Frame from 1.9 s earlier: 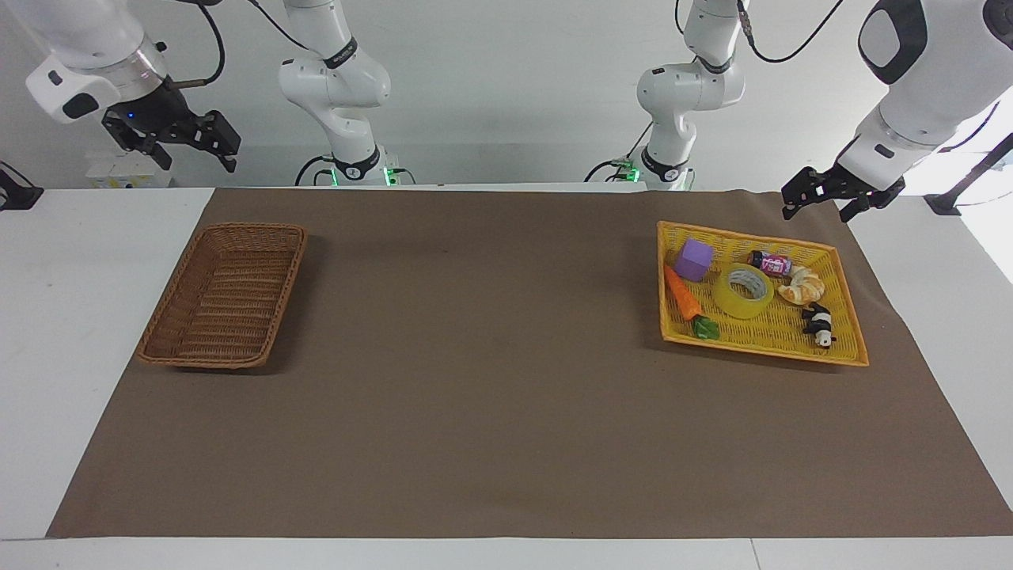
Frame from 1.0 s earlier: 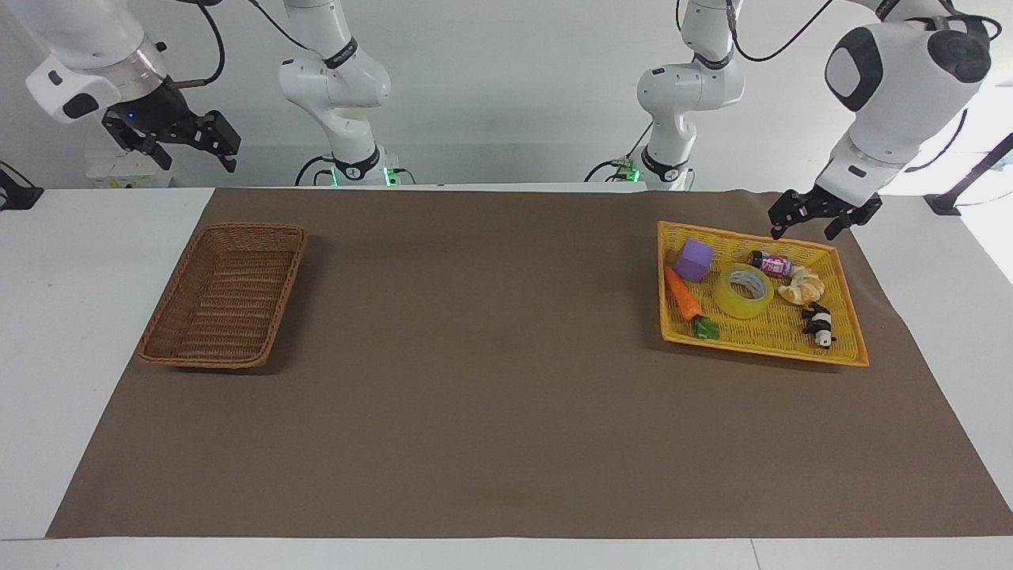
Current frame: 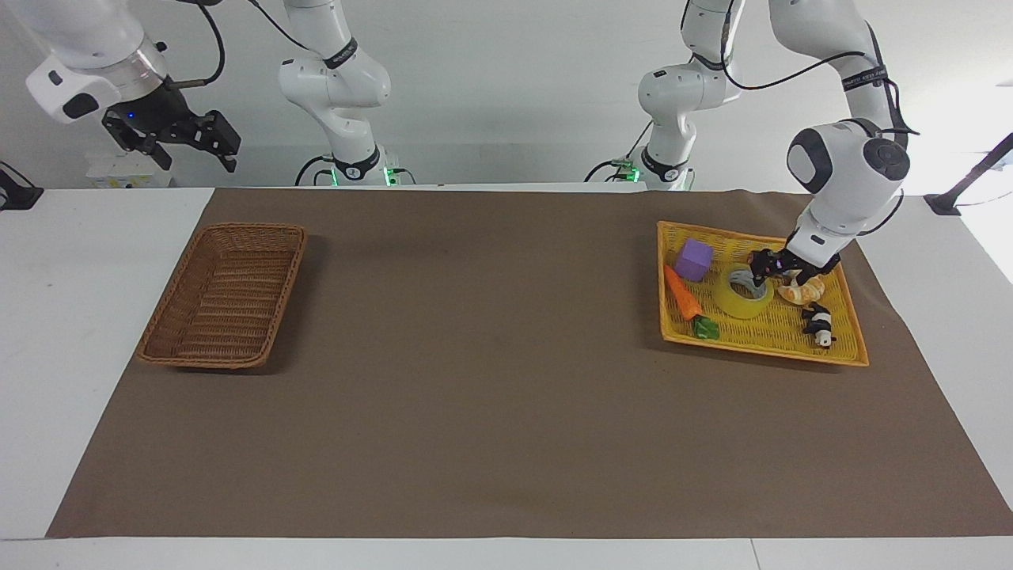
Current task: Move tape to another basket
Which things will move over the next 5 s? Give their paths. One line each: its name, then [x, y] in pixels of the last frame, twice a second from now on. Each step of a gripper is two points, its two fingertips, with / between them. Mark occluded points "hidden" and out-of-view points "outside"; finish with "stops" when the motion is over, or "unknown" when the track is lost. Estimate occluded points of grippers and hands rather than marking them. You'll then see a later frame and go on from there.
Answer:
yellow tape roll: [742, 291] [742, 291] [742, 291] [742, 291] [742, 291] [744, 283] [643, 268] [550, 257] [526, 250] stops
robot's left gripper: [757, 284]/[796, 283] [759, 286]/[782, 285] [758, 295]/[782, 294] [751, 297]/[774, 296] [750, 299]/[765, 299] [767, 293]/[776, 293] [655, 277]/[664, 276] [543, 260]/[552, 258] [533, 254]/[542, 253] stops
robot's right gripper: [170, 165]/[230, 167] [170, 165]/[230, 167] [170, 165]/[230, 167] [170, 165]/[230, 167] [170, 165]/[230, 167] [170, 165]/[230, 167] [170, 165]/[230, 167] [170, 165]/[230, 167] [182, 170]/[241, 166] [328, 212]/[372, 184] [452, 264]/[481, 237]

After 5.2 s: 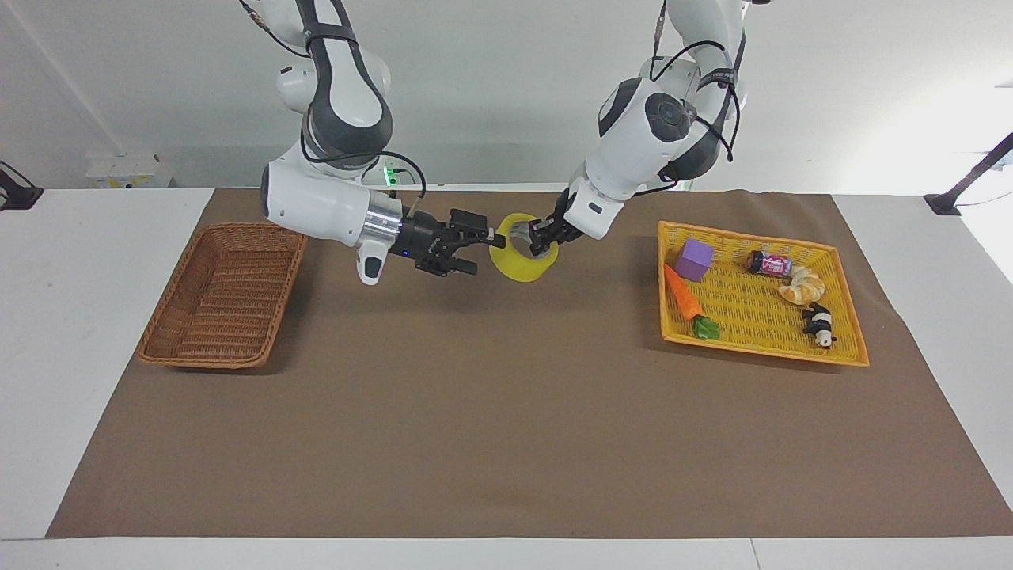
yellow tape roll: [522, 247] [522, 247] [522, 247] [522, 247] [521, 247] [513, 250] [424, 253] [287, 253] [239, 258] [244, 270] [245, 278]
robot's left gripper: [534, 253]/[542, 252] [534, 253]/[542, 252] [534, 253]/[542, 252] [533, 252]/[542, 251] [533, 252]/[543, 251] [570, 257]/[604, 248] [741, 274]/[778, 266] [806, 273]/[840, 264] [795, 273]/[830, 265] [783, 237]/[833, 229] [773, 238]/[824, 230]
robot's right gripper: [477, 268]/[503, 244] [491, 262]/[515, 243] [498, 252]/[521, 233] [504, 246]/[518, 235] [503, 246]/[517, 234] [500, 244]/[514, 231] [419, 255]/[431, 242] [265, 255]/[275, 241] [221, 255]/[230, 241] [230, 267]/[240, 253] [234, 275]/[246, 260]

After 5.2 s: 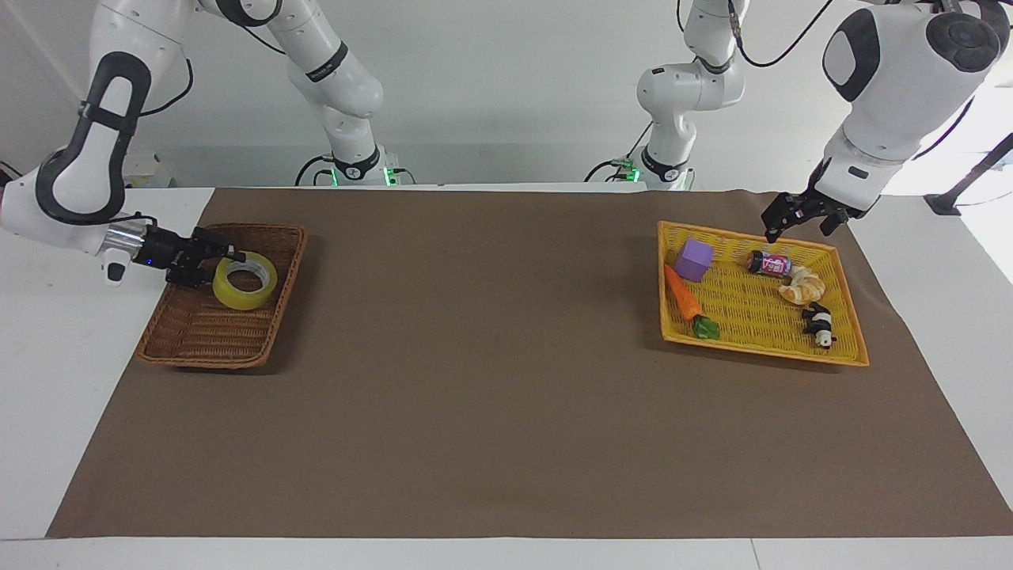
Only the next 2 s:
robot's right gripper: [229, 281]/[245, 260] [185, 289]/[219, 262] [185, 250]/[234, 230] [201, 200]/[257, 198] [182, 202]/[239, 202]

